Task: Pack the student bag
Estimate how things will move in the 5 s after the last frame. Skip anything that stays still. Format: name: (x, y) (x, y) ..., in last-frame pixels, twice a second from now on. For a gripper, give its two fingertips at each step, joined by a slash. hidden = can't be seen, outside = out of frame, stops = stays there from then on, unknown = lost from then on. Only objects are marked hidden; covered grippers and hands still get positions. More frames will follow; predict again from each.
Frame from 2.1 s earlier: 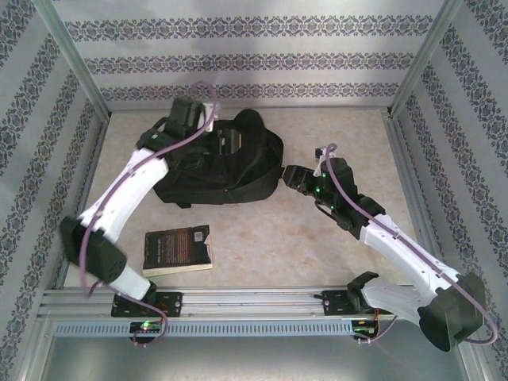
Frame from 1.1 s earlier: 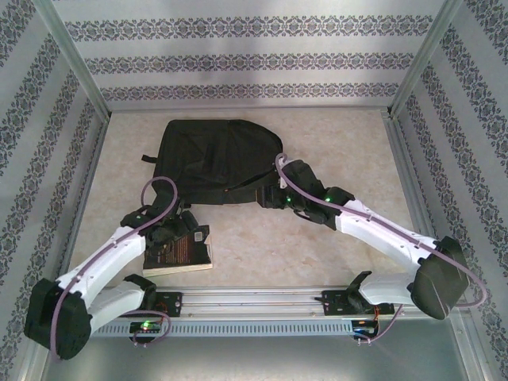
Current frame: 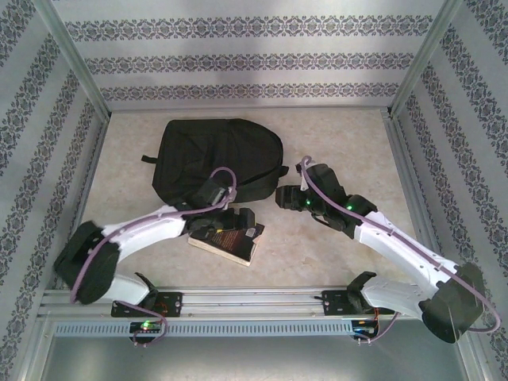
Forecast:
dark paperback book: (227, 237) (227, 237) (227, 237) (227, 238) (227, 241) (227, 242) (229, 242) (240, 240) (248, 237) (254, 230) (253, 216)
robot's left gripper: (230, 226)/(253, 223) (207, 246)/(227, 244) (201, 255)/(222, 250) (202, 255)/(223, 250) (202, 255)/(225, 249) (203, 255)/(225, 247) (204, 255)/(226, 247) (209, 251)/(230, 242) (227, 230)/(245, 219) (230, 225)/(247, 215) (217, 200)/(237, 204)
robot's right gripper: (278, 193)/(296, 192) (245, 211)/(258, 207) (230, 222)/(245, 215) (231, 226)/(245, 219) (234, 236)/(247, 230) (238, 233)/(250, 231) (241, 235)/(253, 233) (244, 236)/(258, 233) (247, 233)/(259, 232) (256, 229)/(257, 229) (254, 212)/(255, 211)

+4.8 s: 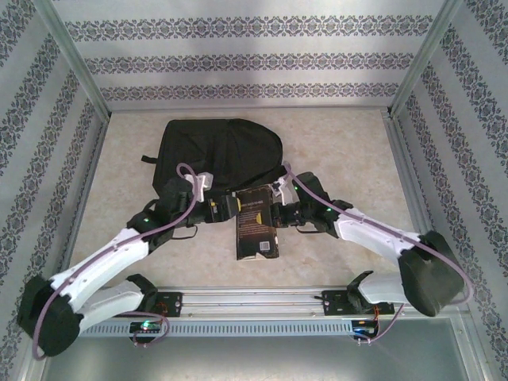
dark paperback book: (256, 223) (248, 206) (244, 218) (241, 217) (239, 205) (227, 173) (224, 163) (261, 162) (326, 177) (339, 189) (332, 194)
robot's left gripper: (220, 206)/(239, 205) (215, 200)/(232, 213) (233, 211)/(234, 220) (236, 208)/(235, 213) (234, 201)/(234, 203) (213, 167)/(213, 167) (212, 161)/(211, 161) (223, 168)/(225, 167) (250, 162)/(267, 165) (267, 161)/(286, 168) (272, 162)/(272, 163)
robot's right gripper: (258, 220)/(259, 220) (253, 204)/(254, 203) (252, 216)/(252, 215) (249, 214)/(249, 213) (248, 208)/(250, 201) (265, 181)/(268, 183) (242, 174)/(242, 175) (267, 172)/(268, 172) (335, 187)/(337, 188) (341, 195)/(343, 197) (335, 200)/(337, 201)

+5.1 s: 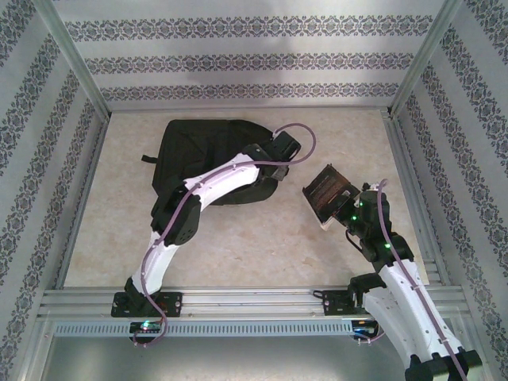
black backpack: (217, 162) (217, 170) (214, 173) (213, 175) (213, 175) (214, 176) stops
dark paperback book: (330, 195) (320, 187) (292, 182) (277, 180) (273, 180) (267, 181) (261, 182) (254, 173) (243, 181) (216, 172) (207, 167)
robot's left gripper: (272, 164)/(272, 164) (257, 165)/(257, 166) (251, 174)/(252, 174) (243, 169)/(260, 173) (246, 157)/(248, 158) (228, 146)/(229, 147) (226, 147)/(227, 148) (225, 146)/(227, 147) (224, 146)/(226, 146) (229, 148)/(230, 148) (226, 143)/(227, 143)
robot's right gripper: (333, 200)/(335, 201) (325, 192)/(326, 194) (300, 184)/(301, 186) (279, 179)/(280, 181) (279, 180)/(280, 181) (282, 189)/(283, 190) (274, 186)/(275, 188) (265, 172)/(266, 174) (252, 185)/(252, 187) (225, 169)/(226, 171) (205, 156)/(212, 167)

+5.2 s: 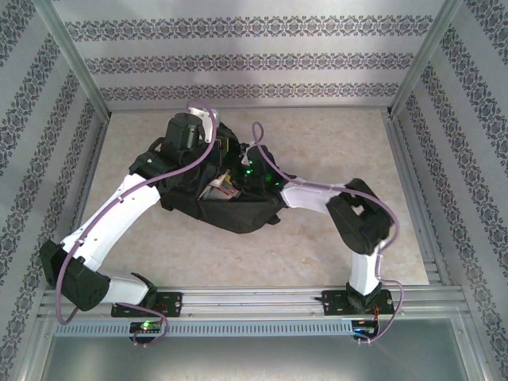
robot's left gripper: (224, 141)/(225, 142) (237, 153)/(238, 154) (257, 174)/(258, 175) (249, 158)/(254, 158) (211, 163)/(228, 157) (183, 177)/(199, 169) (182, 194)/(197, 184) (176, 204)/(191, 193) (179, 211)/(193, 199) (185, 204)/(194, 196) (188, 198)/(188, 197)
robot's right gripper: (210, 163)/(221, 174) (256, 185)/(268, 189) (268, 190)/(273, 191) (239, 203)/(246, 201) (215, 196)/(225, 194) (225, 206)/(237, 206) (212, 214)/(220, 214) (214, 221)/(219, 220) (217, 223)/(217, 223) (217, 222)/(217, 222) (227, 220)/(227, 220)

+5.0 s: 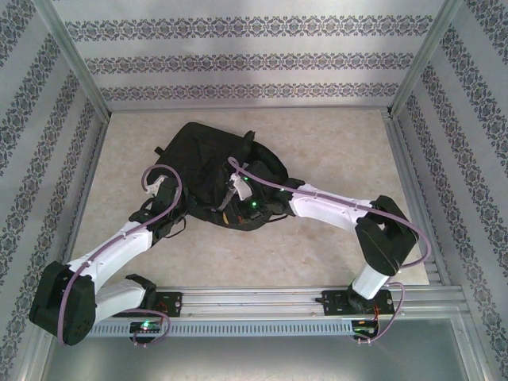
black backpack: (220, 176) (219, 176) (219, 177) (219, 177) (229, 175) (239, 172) stops
robot's left gripper: (188, 198)/(188, 197) (186, 197)/(187, 196) (185, 196)/(185, 196) (182, 195)/(183, 195) (183, 194)/(184, 194) (189, 175)/(204, 168) (205, 199)/(217, 191) (215, 199)/(223, 194) (218, 207)/(227, 201) (217, 211)/(226, 206) (220, 206)/(221, 206)
robot's right gripper: (226, 220)/(226, 220) (242, 215)/(242, 215) (259, 213)/(259, 213) (271, 214)/(271, 214) (267, 219)/(267, 219) (244, 232)/(244, 232) (237, 229)/(237, 229) (242, 229)/(242, 229) (243, 226)/(243, 226) (246, 229)/(246, 229) (255, 226)/(255, 226)

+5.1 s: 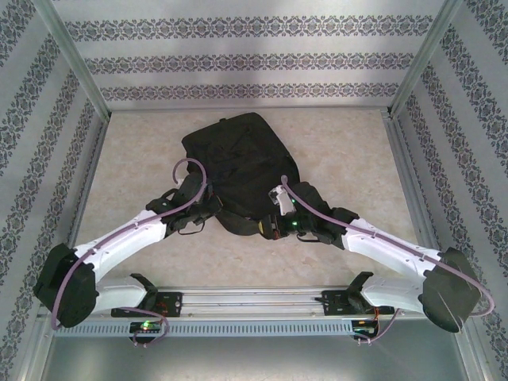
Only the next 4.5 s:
robot's left gripper: (217, 204)/(218, 204) (212, 205)/(212, 205) (209, 206)/(210, 206) (202, 209)/(207, 208) (200, 223)/(212, 216) (210, 223)/(216, 218) (216, 220)/(217, 220) (218, 220)/(218, 219) (218, 219)/(218, 219) (213, 219)/(213, 218)
robot's right gripper: (261, 226)/(261, 226) (268, 227)/(268, 227) (270, 221)/(270, 221) (262, 223)/(262, 223) (234, 231)/(234, 231) (244, 229)/(244, 229) (249, 232)/(249, 232) (242, 233)/(248, 233) (240, 234)/(245, 234) (244, 232)/(244, 232)

